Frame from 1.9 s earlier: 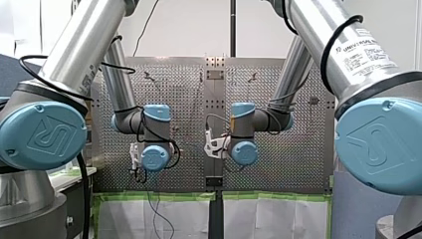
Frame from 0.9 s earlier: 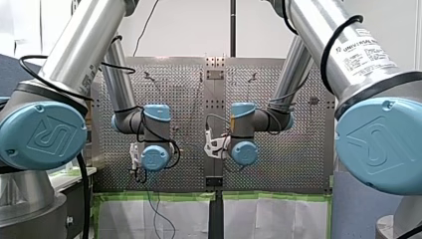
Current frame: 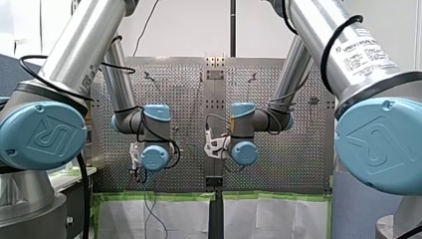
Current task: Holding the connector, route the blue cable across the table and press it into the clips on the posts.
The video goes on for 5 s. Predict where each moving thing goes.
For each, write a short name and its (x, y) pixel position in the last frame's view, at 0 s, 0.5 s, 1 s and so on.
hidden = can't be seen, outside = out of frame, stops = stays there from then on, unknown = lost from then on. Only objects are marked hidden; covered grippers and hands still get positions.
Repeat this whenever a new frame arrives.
thin blue cable: (154, 201) (155, 201) (154, 201) (154, 201) (154, 201) (154, 201) (153, 200) (149, 198) (146, 194) (146, 188) (146, 182)
robot's left gripper: (172, 144) (172, 144) (172, 144) (172, 144) (172, 144) (172, 144) (172, 144) (162, 151) (163, 150) (157, 134) (151, 112)
robot's right gripper: (225, 142) (225, 142) (225, 142) (225, 142) (225, 142) (220, 151) (216, 156) (216, 156) (217, 156) (209, 130) (202, 100)

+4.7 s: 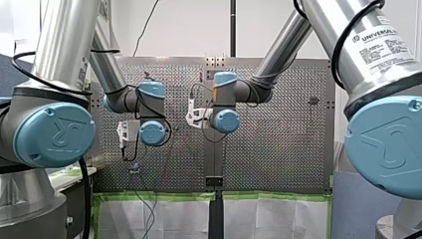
thin blue cable: (146, 186) (146, 179) (145, 172) (143, 168) (140, 164) (137, 160) (137, 158) (131, 157) stops
robot's left gripper: (156, 125) (149, 105) (147, 88) (148, 88) (140, 83) (140, 76) (136, 71) (132, 73) (135, 76) stops
robot's right gripper: (205, 117) (200, 97) (195, 100) (189, 87) (185, 76) (179, 71) (177, 65) (176, 71) (177, 73) (180, 74) (186, 75)

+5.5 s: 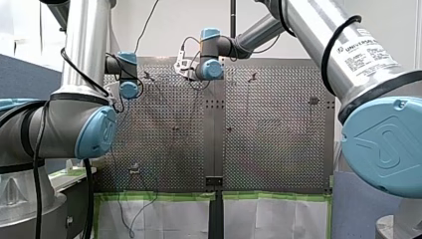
thin blue cable: (129, 157) (129, 156) (133, 156) (140, 155) (138, 155) (137, 155) (138, 156) (138, 156) (138, 157) (135, 159) (134, 157)
robot's left gripper: (132, 82) (130, 83) (133, 87) (134, 76) (145, 74) (154, 70) (159, 70) (161, 77) (160, 77) (159, 84) (156, 98)
robot's right gripper: (187, 75) (186, 76) (186, 76) (187, 77) (189, 78) (189, 78) (189, 78) (189, 78) (189, 78) (189, 82) (193, 95)

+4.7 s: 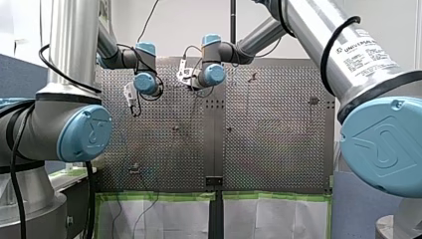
thin blue cable: (133, 160) (135, 155) (136, 151) (137, 146) (138, 143) stops
robot's left gripper: (158, 89) (155, 111) (157, 119) (158, 124) (160, 130) (161, 128) (162, 128) (163, 121) (161, 124) (160, 129) (161, 129)
robot's right gripper: (190, 86) (194, 101) (196, 113) (199, 128) (201, 128) (207, 130) (211, 130) (215, 127) (215, 126) (215, 128) (216, 133)

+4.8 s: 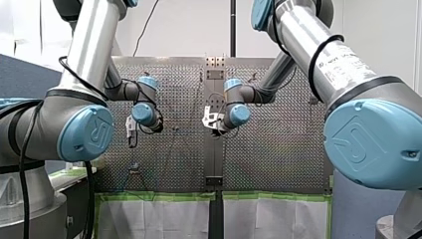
robot's left gripper: (161, 125) (162, 134) (168, 131) (169, 125) (179, 122) (188, 126) (191, 129) (192, 132) (191, 132) (191, 132) (192, 118)
robot's right gripper: (215, 132) (216, 134) (216, 134) (217, 134) (217, 134) (219, 133) (219, 133) (218, 133) (218, 132) (218, 131) (219, 111)

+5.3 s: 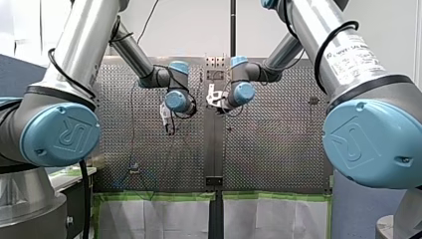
thin blue cable: (143, 135) (144, 133) (145, 130) (145, 129) stops
robot's left gripper: (193, 107) (194, 95) (190, 83) (189, 77) (190, 78) (188, 77) (188, 82) (188, 84) (191, 88) (193, 83) (194, 72)
robot's right gripper: (219, 109) (220, 93) (221, 80) (223, 75) (224, 72) (225, 75) (228, 76) (232, 77) (234, 77) (236, 76) (237, 73)

